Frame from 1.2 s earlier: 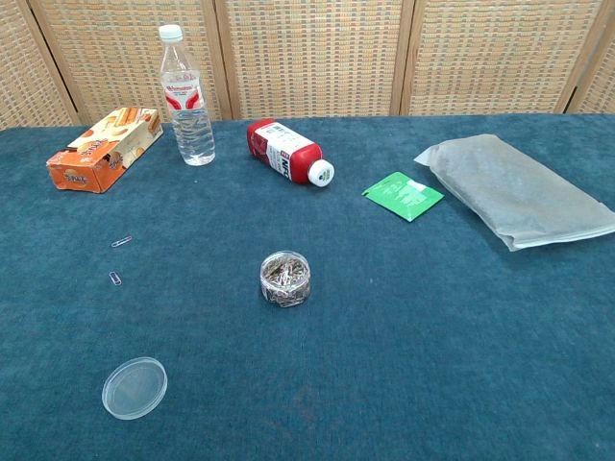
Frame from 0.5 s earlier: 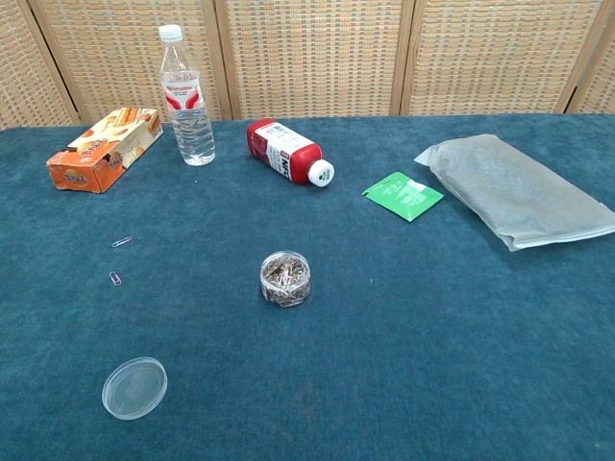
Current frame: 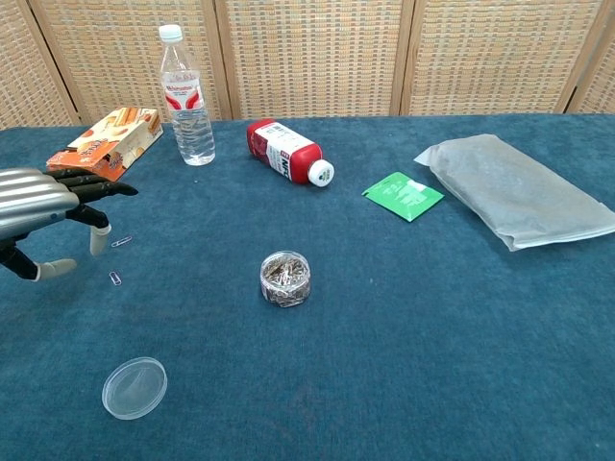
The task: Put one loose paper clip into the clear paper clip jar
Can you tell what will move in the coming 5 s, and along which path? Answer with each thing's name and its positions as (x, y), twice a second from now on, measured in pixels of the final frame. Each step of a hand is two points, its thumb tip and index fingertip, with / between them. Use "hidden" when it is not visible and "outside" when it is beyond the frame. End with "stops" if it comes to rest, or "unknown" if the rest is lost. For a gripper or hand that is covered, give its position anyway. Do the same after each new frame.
purple paper clip: (115, 279) (115, 279) (115, 279) (115, 279) (115, 280) (111, 281) (112, 261) (181, 224) (254, 230) (275, 247) (281, 262)
silver robot hand: (74, 264)/(96, 253) (93, 275)/(115, 263) (101, 283)/(124, 270) (104, 285)/(124, 274) (107, 285)/(122, 276) (106, 285)/(113, 277) (113, 263)/(112, 258) (182, 226)/(181, 221) (254, 232)/(253, 227) (274, 249)/(274, 245) (272, 258)/(297, 212)

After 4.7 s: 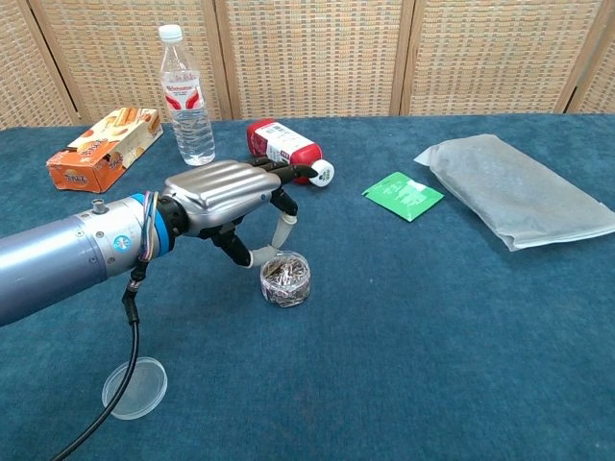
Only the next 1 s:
purple paper clip: (277, 250) (284, 270) (287, 279)
silver robot hand: (275, 251)/(275, 247) (270, 262)/(312, 189) (180, 224)/(230, 113)

